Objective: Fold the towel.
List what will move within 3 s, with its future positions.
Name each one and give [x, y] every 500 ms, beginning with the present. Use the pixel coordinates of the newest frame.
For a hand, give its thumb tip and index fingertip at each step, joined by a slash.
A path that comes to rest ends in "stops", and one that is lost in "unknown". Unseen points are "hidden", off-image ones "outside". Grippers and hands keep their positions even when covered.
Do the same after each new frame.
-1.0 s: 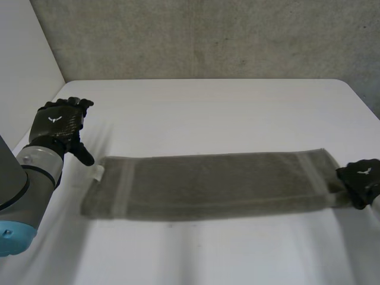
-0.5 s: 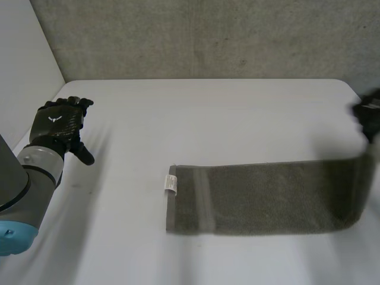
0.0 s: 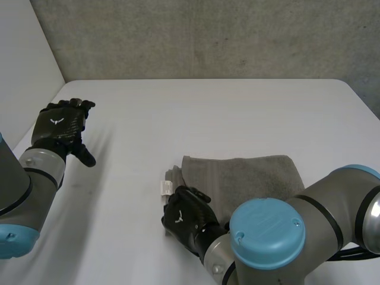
gray towel: [239, 197] [239, 197] [239, 197] [239, 197] [240, 197] [241, 197] [215, 201]
left robot hand: [93, 164]/[94, 105] [94, 166]/[96, 106] [97, 168]/[99, 109] [100, 169]/[103, 111] [103, 171]/[106, 111] [103, 167]/[107, 107] [135, 140]/[139, 72]
right robot hand: [173, 232]/[164, 220] [201, 226]/[175, 188] [287, 209]/[265, 174] [311, 215]/[289, 179] [309, 221]/[289, 188] [314, 206]/[295, 173] [207, 233]/[186, 211]

